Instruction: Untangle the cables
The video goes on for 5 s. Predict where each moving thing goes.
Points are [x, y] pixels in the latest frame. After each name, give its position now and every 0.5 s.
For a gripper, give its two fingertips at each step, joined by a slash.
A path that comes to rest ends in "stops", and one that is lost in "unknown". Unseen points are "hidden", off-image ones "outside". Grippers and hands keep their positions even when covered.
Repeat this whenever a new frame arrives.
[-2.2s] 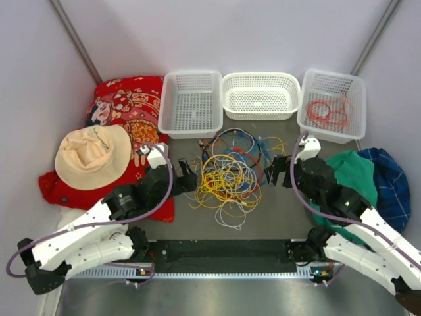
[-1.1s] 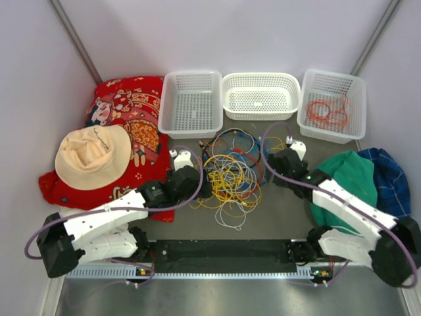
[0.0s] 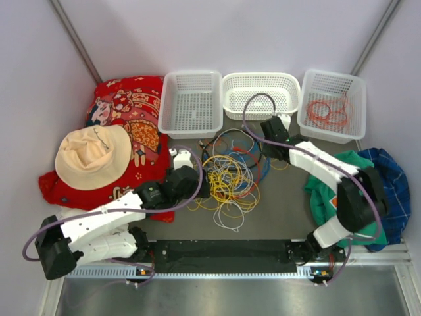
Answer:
blue ethernet cable: [252, 163] [266, 137] [260, 140] [257, 138] [227, 97] [208, 84] [204, 101] [203, 105] stops
bright yellow wire: [217, 185] [208, 192] stops
red ethernet cable: [239, 178] [212, 197] [213, 217] stops
robot's left gripper: [187, 185]/[209, 186] [189, 147]/[212, 149] [214, 135]/[231, 153] [246, 153]/[254, 174] [245, 125]/[246, 126] [221, 76]/[221, 76] [189, 86]/[210, 85] [195, 85]/[221, 84] [191, 165]/[213, 166] [176, 179]/[198, 177] [175, 176]/[197, 174]
robot's right gripper: [268, 151]/[268, 151] [280, 102]/[280, 102] [273, 109]/[273, 109] [266, 115]/[266, 115] [256, 126]/[278, 128] [264, 146]/[286, 148] [258, 150]/[281, 151] [253, 164]/[274, 166] [257, 160]/[274, 163] [261, 158]/[270, 160] [270, 152]/[270, 152]

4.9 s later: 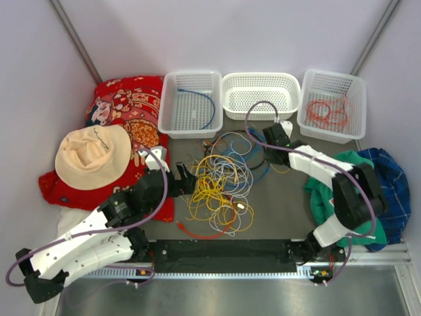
blue ethernet cable: [254, 161] [253, 155] [279, 188] [282, 190] [283, 190] [283, 190] [280, 183] [264, 150] [219, 81] [199, 91] [200, 103]
robot's left gripper: [174, 179]/[196, 177] [198, 157]/[217, 165] [244, 157]/[256, 175] [262, 168]/[274, 183] [265, 209]/[273, 224] [264, 221]/[268, 232] [259, 217]/[259, 217] [256, 165]/[256, 165] [217, 91]/[217, 91] [194, 82]/[195, 82] [191, 86]/[214, 88]
robot's right gripper: [270, 158]/[270, 158] [268, 143]/[268, 143] [266, 145]/[266, 145] [278, 154]/[289, 157] [293, 155]/[304, 159] [292, 157]/[303, 161] [295, 157]/[305, 161] [305, 156]/[315, 161] [299, 160]/[309, 164] [287, 164]/[298, 168] [276, 166]/[287, 169]

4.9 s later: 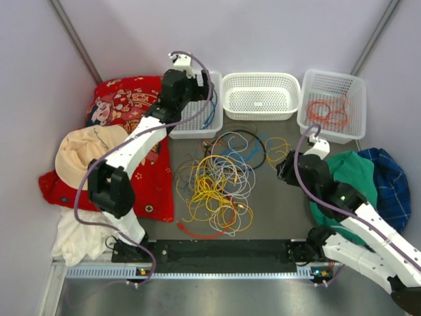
thin light blue wire: [242, 151] [242, 151] [242, 151] [242, 151] [242, 150] [244, 145] [242, 153] [241, 151] [235, 111] [241, 112] [248, 83]
robot's left gripper: [190, 83]/[213, 85] [210, 162]/[231, 169] [189, 176]/[212, 177] [187, 180]/[209, 182] [182, 180]/[204, 181] [185, 161]/[207, 163] [207, 144]/[228, 153] [232, 140]/[232, 140] [221, 81]/[221, 81] [232, 91]/[232, 91] [237, 53]/[237, 53]
robot's right gripper: [278, 165]/[289, 168] [264, 167]/[274, 169] [239, 151]/[252, 152] [235, 161]/[244, 160] [247, 167]/[247, 167] [259, 140]/[259, 140] [260, 148]/[260, 148] [262, 153]/[264, 152] [261, 157]/[272, 155] [253, 151]/[265, 149] [285, 159]/[298, 162]

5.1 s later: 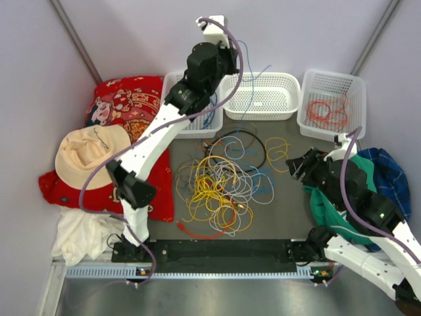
thin light blue wire: [249, 79] [233, 58] [188, 85] [187, 109] stops
bright yellow wire: [208, 194] [208, 194] [208, 194] [208, 194] [208, 194] [208, 194] [216, 186] [226, 175] [236, 166] stops
robot's left gripper: [235, 50]/[235, 50] [220, 42]/[220, 42] [170, 62]/[170, 62] [165, 91]/[187, 86] [207, 143]/[230, 146] [190, 183]/[212, 183] [209, 186]/[210, 186] [226, 150]/[226, 150] [237, 162]/[237, 162] [237, 165]/[238, 165] [237, 166]/[237, 166]
robot's right gripper: [287, 160]/[300, 163] [279, 167]/[292, 170] [278, 169]/[291, 171] [274, 169]/[287, 172] [266, 177]/[279, 180] [266, 181]/[278, 184] [273, 181]/[285, 184] [273, 167]/[284, 168] [254, 158]/[263, 156] [241, 156]/[243, 155] [239, 164]/[247, 161]

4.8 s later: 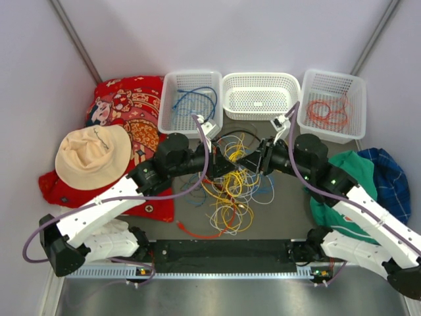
bright yellow wire: [236, 166] [236, 167] [241, 170] [254, 165] [262, 158] [259, 160] [255, 163] [242, 166] [232, 165] [229, 161] [234, 161]
robot's left gripper: [237, 166]/[237, 166] [237, 166]/[237, 166] [237, 167]/[237, 167] [198, 150]/[220, 154] [215, 133]/[233, 142] [238, 130]/[253, 143] [260, 139]/[261, 140] [254, 131]/[254, 131] [201, 139]/[201, 139] [217, 127]/[217, 127] [231, 131]/[231, 131]
robot's right gripper: [237, 161]/[241, 159] [244, 166]/[253, 162] [243, 163]/[243, 163] [273, 142]/[273, 142] [270, 144]/[270, 144] [267, 148]/[267, 148] [266, 151]/[266, 151] [269, 142]/[269, 142] [288, 140]/[288, 140] [258, 151]/[271, 148] [243, 137]/[256, 134]

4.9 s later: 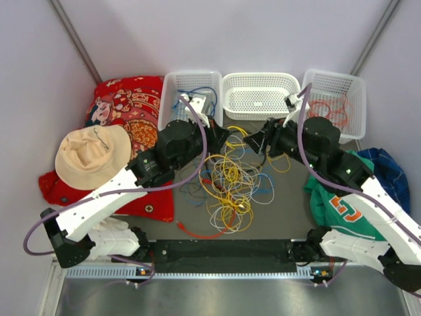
bright yellow wire: [234, 161] [234, 161] [244, 151] [250, 146] [250, 147] [239, 150] [236, 151] [241, 154] [244, 156] [268, 151] [292, 145]
robot's left gripper: [231, 131]/[231, 131] [232, 132]/[232, 132] [203, 137]/[226, 140] [226, 145]/[241, 159] [251, 153]/[251, 153] [229, 136]/[229, 136] [221, 122]/[221, 122] [246, 120]/[246, 120] [249, 129]/[249, 129] [244, 129]/[245, 130] [205, 133]/[229, 138]
robot's right gripper: [244, 138]/[257, 135] [247, 133]/[247, 133] [261, 125]/[261, 125] [270, 119]/[270, 119] [271, 119]/[271, 119] [305, 121]/[305, 121] [285, 127]/[301, 126] [247, 135]/[261, 131] [255, 125]/[255, 125] [265, 123]/[265, 123] [315, 86]/[315, 86]

